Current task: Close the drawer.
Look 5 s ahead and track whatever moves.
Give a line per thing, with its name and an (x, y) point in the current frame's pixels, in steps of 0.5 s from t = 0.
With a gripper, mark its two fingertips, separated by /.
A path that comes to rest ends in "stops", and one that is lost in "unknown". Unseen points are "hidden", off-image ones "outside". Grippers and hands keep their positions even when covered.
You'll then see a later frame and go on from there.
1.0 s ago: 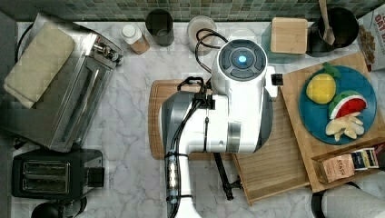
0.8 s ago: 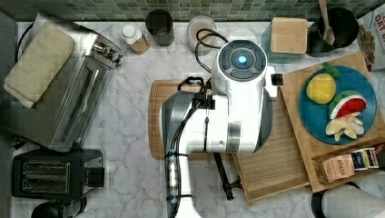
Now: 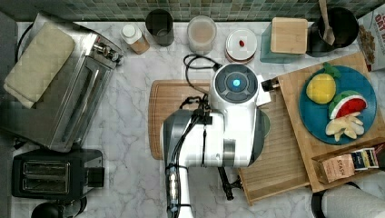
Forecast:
wooden drawer with black handle: (263, 143) (263, 143) (263, 143) (263, 143) (263, 143) (263, 143) (266, 143) (268, 142) (272, 141) (282, 138) (294, 134)
small green bowl: (254, 125) (254, 125) (254, 125) (254, 125) (254, 125) (254, 125) (256, 124) (259, 123) (262, 122) (273, 119) (285, 115)
gripper: (226, 114)/(221, 112) (214, 131)/(208, 130) (196, 124)/(190, 125) (187, 143)/(182, 144) (201, 162)/(196, 165) (202, 168)/(197, 170) (202, 164)/(198, 165) (215, 161)/(211, 163) (221, 162)/(217, 165) (231, 158)/(227, 160) (246, 152)/(242, 154)

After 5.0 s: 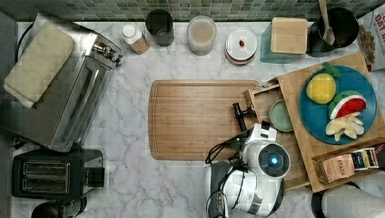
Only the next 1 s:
wooden drawer with black handle: (294, 134) (306, 130) (317, 127)
gripper: (246, 152)/(242, 154) (269, 138)/(264, 139) (269, 137)/(265, 138)

